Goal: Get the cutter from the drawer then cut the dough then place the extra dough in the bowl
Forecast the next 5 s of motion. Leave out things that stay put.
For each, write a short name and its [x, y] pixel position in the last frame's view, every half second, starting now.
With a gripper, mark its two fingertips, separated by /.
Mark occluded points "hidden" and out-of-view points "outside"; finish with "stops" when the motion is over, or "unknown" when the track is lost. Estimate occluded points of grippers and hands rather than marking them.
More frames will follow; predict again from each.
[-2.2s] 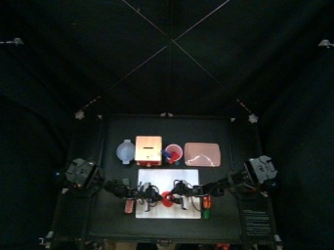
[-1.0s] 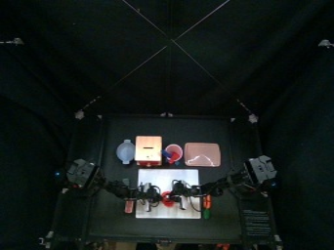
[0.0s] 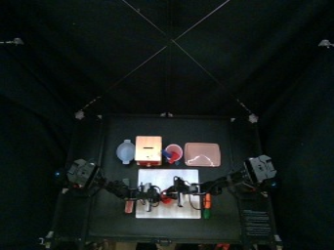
round red dough cutter: [166, 194] [166, 191] [166, 188] [169, 185] [175, 181] [177, 180] stops
left gripper: [162, 198]/[161, 200] [162, 198]/[162, 200] [163, 198]/[162, 200] [163, 198]/[163, 200] [164, 198]/[163, 200] [164, 198]/[163, 200] [164, 197]/[164, 200] [165, 196]/[165, 200] [166, 195]/[166, 200] [166, 193]/[165, 200] [165, 191]/[164, 199]
right gripper: [164, 193]/[165, 195] [165, 189]/[166, 192] [166, 186]/[167, 189] [169, 183]/[170, 185] [175, 179]/[175, 182] [178, 179]/[177, 181] [178, 179]/[177, 183] [177, 178]/[177, 185] [177, 178]/[177, 187] stops

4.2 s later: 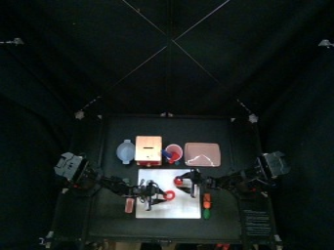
red dough: [169, 196] [167, 195] [166, 194] [164, 192] [162, 191] [161, 190] [160, 188] [159, 188] [159, 189] [160, 189] [151, 179]
left gripper: [166, 194]/[166, 200] [166, 192]/[165, 199] [165, 190]/[164, 198] [164, 188]/[163, 197] [164, 187]/[162, 196] [163, 185]/[161, 195] [163, 180]/[161, 191] [163, 178]/[160, 188] [162, 182]/[160, 188] [161, 184]/[160, 188] [152, 175]/[151, 178]

